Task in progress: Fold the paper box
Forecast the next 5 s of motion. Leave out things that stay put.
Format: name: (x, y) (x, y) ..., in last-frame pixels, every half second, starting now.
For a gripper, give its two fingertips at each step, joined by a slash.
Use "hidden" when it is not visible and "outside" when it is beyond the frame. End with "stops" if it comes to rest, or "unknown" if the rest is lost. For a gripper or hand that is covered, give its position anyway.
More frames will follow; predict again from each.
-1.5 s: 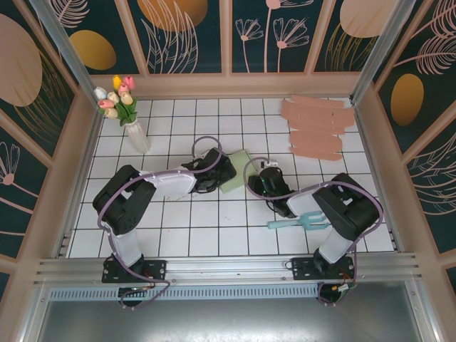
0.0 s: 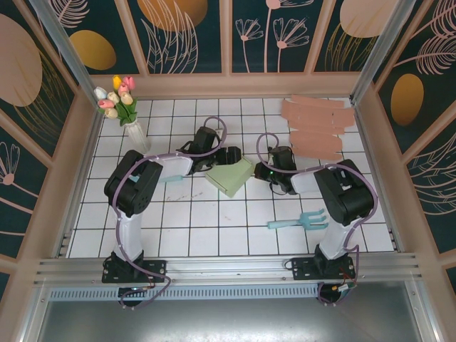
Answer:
green paper box: (230, 175) (229, 177) (228, 178) (227, 180) (226, 180) (226, 180) (229, 181) (229, 182) (230, 182) (227, 171) (224, 156)
robot's left gripper: (225, 156)/(239, 155) (226, 159)/(239, 156) (215, 165)/(228, 160) (206, 178)/(219, 173) (211, 186)/(224, 180) (208, 185)/(220, 178) (206, 177)/(220, 170) (196, 176)/(211, 168) (200, 192)/(213, 185) (209, 191)/(222, 183) (214, 172)/(228, 165)
robot's right gripper: (257, 169)/(257, 169) (253, 166)/(254, 166) (257, 173)/(257, 173) (246, 196)/(246, 196) (237, 199)/(237, 199) (231, 199)/(232, 199) (228, 199)/(229, 199) (237, 179)/(250, 178) (249, 171)/(263, 169) (242, 171)/(254, 169) (247, 165)/(254, 165)

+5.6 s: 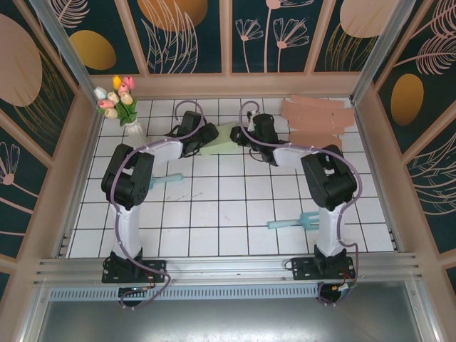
green paper box: (220, 139) (209, 140) (197, 142) stops
pink cardboard box blank: (316, 126) (316, 126) (316, 126) (316, 126) (316, 126) (316, 126) (316, 126) (321, 125) (312, 125) (291, 143) (267, 173)
robot's left gripper: (200, 140)/(213, 132) (179, 138)/(194, 129) (172, 136)/(187, 128) (161, 124)/(177, 115) (193, 148)/(211, 143) (195, 149)/(212, 145) (199, 149)/(216, 146) (200, 149)/(218, 146) (199, 147)/(217, 144) (185, 150)/(201, 144) (177, 165)/(192, 158)
robot's right gripper: (232, 132)/(237, 133) (213, 136)/(218, 137) (207, 134)/(215, 136) (242, 118)/(253, 119) (274, 126)/(288, 124) (277, 101)/(291, 99) (278, 108)/(289, 105) (288, 111)/(288, 111) (295, 97)/(295, 97) (254, 121)/(254, 121) (243, 151)/(255, 148)

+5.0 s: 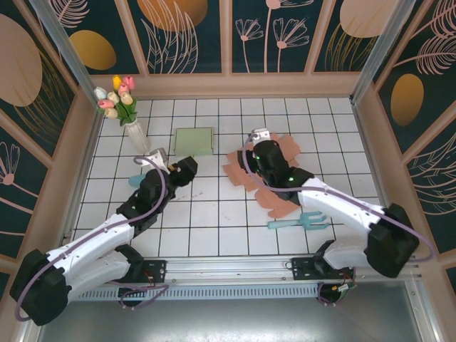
pink cardboard box blank: (267, 173) (267, 173) (267, 173) (267, 173) (265, 170) (256, 174) (246, 180) stops
robot's left gripper: (177, 164)/(192, 158) (211, 179)/(228, 174) (222, 175)/(238, 170) (225, 171)/(237, 166) (231, 154)/(232, 154) (227, 149)/(228, 150) (216, 153)/(216, 154) stops
robot's right gripper: (242, 151)/(254, 148) (262, 162)/(275, 160) (262, 161)/(275, 160) (267, 160)/(280, 158) (263, 161)/(278, 158) (248, 148)/(262, 134) (270, 157)/(275, 140) (272, 156)/(274, 142) (267, 153)/(268, 144) (267, 153)/(268, 146) (267, 153)/(267, 148)

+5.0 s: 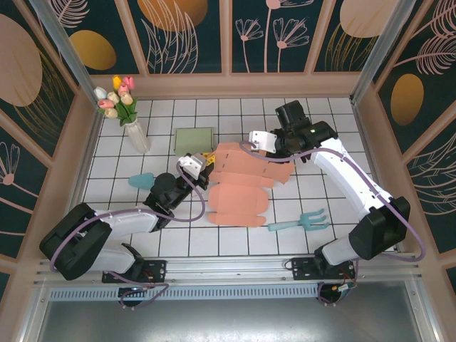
robot's left gripper: (213, 155)/(214, 156) (213, 155)/(214, 156) (200, 152)/(205, 154) (206, 162)/(207, 162) (220, 157)/(221, 157) (216, 154)/(216, 154) (224, 156)/(224, 156) (217, 159)/(218, 159) (209, 175)/(210, 175) (225, 173)/(225, 173) (216, 175)/(218, 175)
robot's right gripper: (267, 153)/(267, 148) (267, 152)/(267, 152) (268, 151)/(268, 151) (269, 153)/(269, 153) (269, 160)/(269, 160) (270, 162)/(270, 162) (267, 156)/(267, 156) (265, 159)/(265, 159) (266, 160)/(266, 160) (267, 158)/(267, 157) (267, 161)/(267, 161)

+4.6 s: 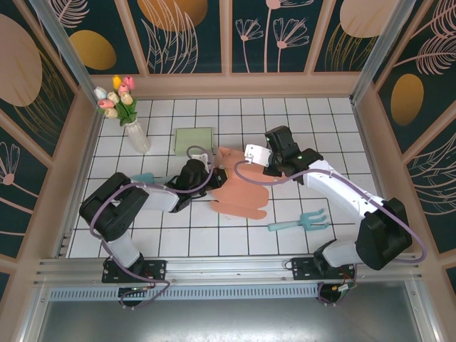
pink cardboard box blank: (246, 182) (244, 186) (242, 191) (241, 195) (242, 195) (243, 194) (244, 194) (246, 194) (243, 192) stops
robot's left gripper: (226, 174)/(227, 174) (208, 173)/(212, 173) (186, 173)/(194, 173) (180, 178)/(187, 177) (187, 183)/(195, 184) (199, 187)/(207, 190) (207, 189)/(214, 192) (215, 189)/(221, 192) (212, 179)/(222, 183) (202, 179)/(213, 183) (181, 178)/(195, 179)
robot's right gripper: (266, 158)/(266, 157) (266, 163)/(266, 163) (261, 164)/(261, 164) (250, 168)/(250, 168) (251, 171)/(251, 171) stops

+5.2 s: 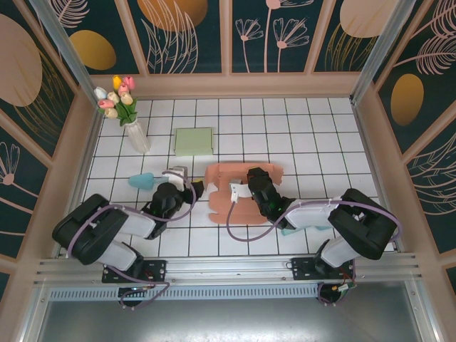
robot's left gripper: (187, 177)/(201, 180) (202, 172)/(213, 176) (210, 174)/(219, 178) (216, 172)/(226, 176) (215, 165)/(226, 168) (212, 164)/(214, 164) (201, 166)/(209, 168) (182, 166)/(195, 169) (193, 177)/(205, 183) (180, 175)/(194, 178) (194, 168)/(206, 173)

